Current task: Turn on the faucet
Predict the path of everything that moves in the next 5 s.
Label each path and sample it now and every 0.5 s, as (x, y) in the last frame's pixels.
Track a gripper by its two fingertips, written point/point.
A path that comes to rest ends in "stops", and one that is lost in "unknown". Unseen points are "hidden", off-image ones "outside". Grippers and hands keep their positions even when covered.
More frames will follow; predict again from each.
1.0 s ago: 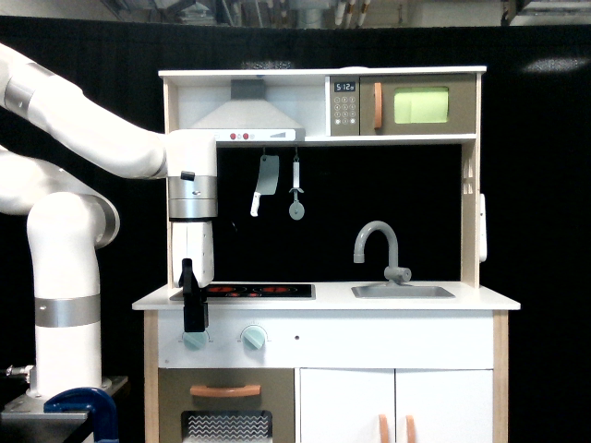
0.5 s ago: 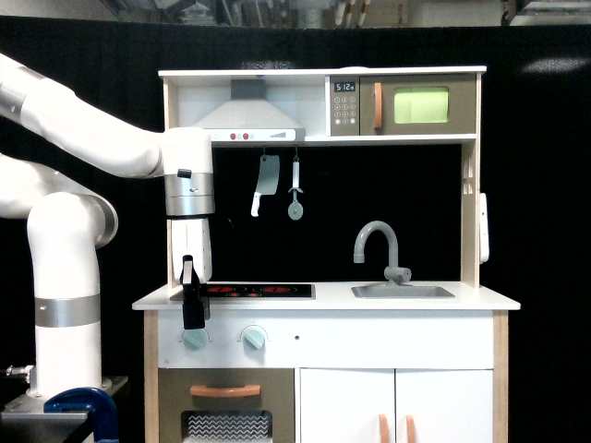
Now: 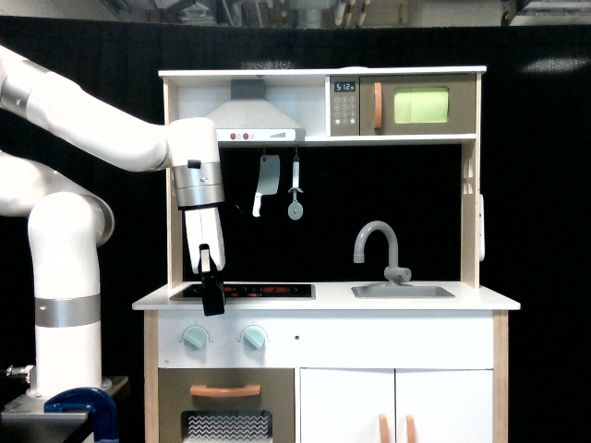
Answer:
gripper: (217, 299)/(217, 310) (239, 286)/(263, 296) (249, 275)/(292, 283) (252, 265)/(300, 271) (255, 259)/(302, 263) (254, 251)/(301, 252) (251, 242)/(297, 243) (251, 238)/(297, 239) (265, 234)/(308, 234) (281, 233)/(321, 233) (295, 235)/(335, 235)

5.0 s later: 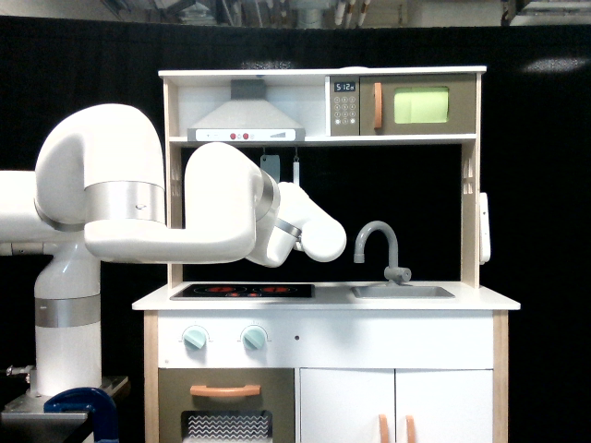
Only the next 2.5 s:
gray toy faucet: (382, 251) (387, 251) (392, 252) (396, 252) stops
gripper: (295, 235)/(335, 235) (309, 239)/(349, 239) (334, 244)/(376, 244) (353, 246)/(395, 246) (360, 249)/(402, 249) (344, 247)/(388, 247)

